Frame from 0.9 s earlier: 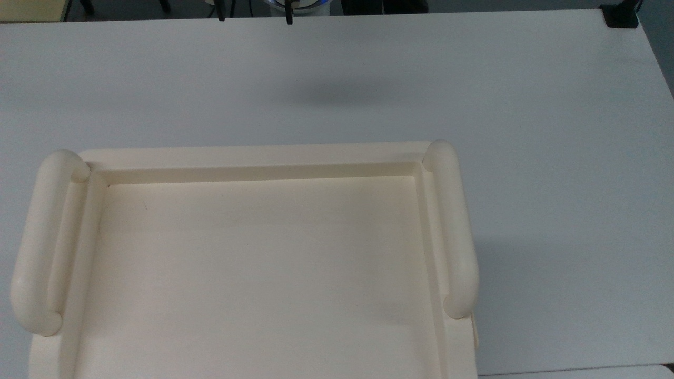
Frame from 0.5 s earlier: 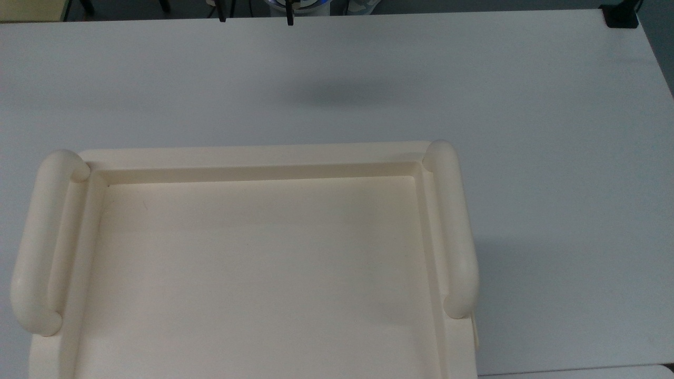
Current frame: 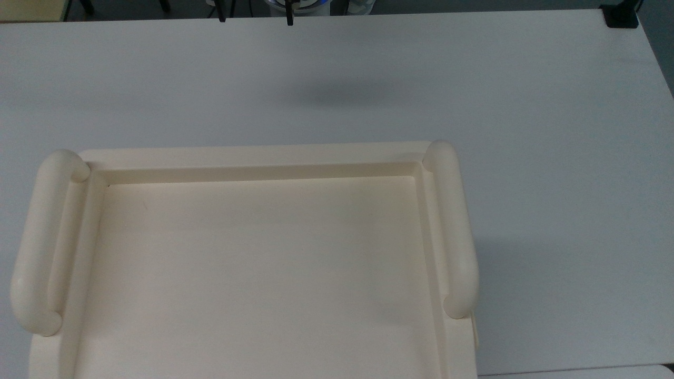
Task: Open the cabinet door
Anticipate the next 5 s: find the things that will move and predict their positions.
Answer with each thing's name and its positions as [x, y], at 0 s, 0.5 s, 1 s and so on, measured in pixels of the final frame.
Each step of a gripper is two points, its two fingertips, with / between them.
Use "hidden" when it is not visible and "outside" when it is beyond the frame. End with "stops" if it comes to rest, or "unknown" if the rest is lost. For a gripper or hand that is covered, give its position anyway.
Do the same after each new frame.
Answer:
gripper: [225, 9]/[287, 12] [224, 15]/[287, 8] [214, 21]/[278, 9] [241, 50]/[293, 40] [293, 104]/[327, 99] [347, 136]/[376, 130] [353, 158]/[382, 151] [360, 174]/[389, 168] [359, 183]/[386, 178] [369, 183]/[380, 180] [366, 176]/[378, 174]

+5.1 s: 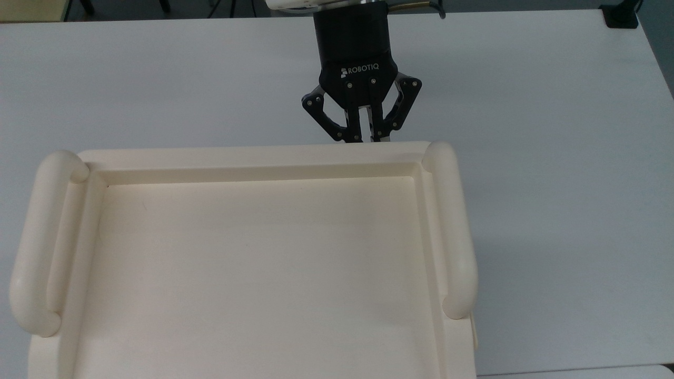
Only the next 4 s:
cream cabinet door: hidden [254, 189] [242, 166] [217, 142] [168, 122] [141, 118] [133, 119] stops
cream cabinet with tray top: [250, 266] [250, 266] [237, 268] [226, 270] stops
gripper: [366, 172]/[377, 170] [360, 150]/[371, 148] [316, 124]/[343, 120] [231, 79]/[285, 73] [117, 33]/[185, 32] outside outside outside [214, 2]/outside

